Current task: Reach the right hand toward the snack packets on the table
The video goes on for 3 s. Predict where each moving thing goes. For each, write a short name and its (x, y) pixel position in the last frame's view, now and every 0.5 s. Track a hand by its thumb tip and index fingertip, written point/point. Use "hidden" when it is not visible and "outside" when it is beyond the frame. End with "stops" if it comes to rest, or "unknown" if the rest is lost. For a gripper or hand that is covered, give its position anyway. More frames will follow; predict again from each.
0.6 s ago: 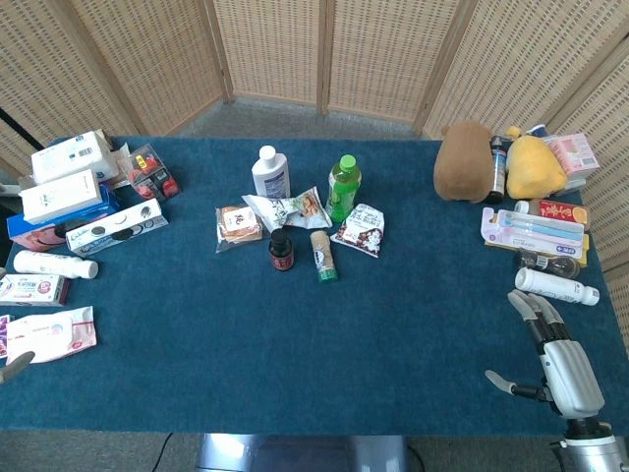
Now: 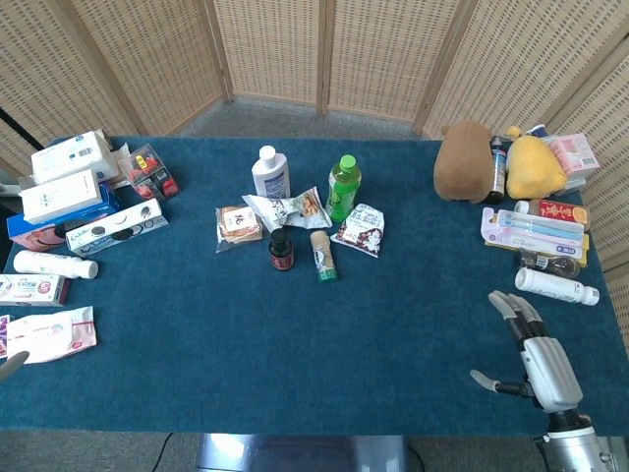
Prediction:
right robot hand: (472, 372)/(489, 295) (437, 339)/(451, 263) (402, 299)/(408, 231) (384, 263)/(390, 201) (376, 247)/(379, 188) (375, 245)/(371, 197) (375, 243)/(372, 210)

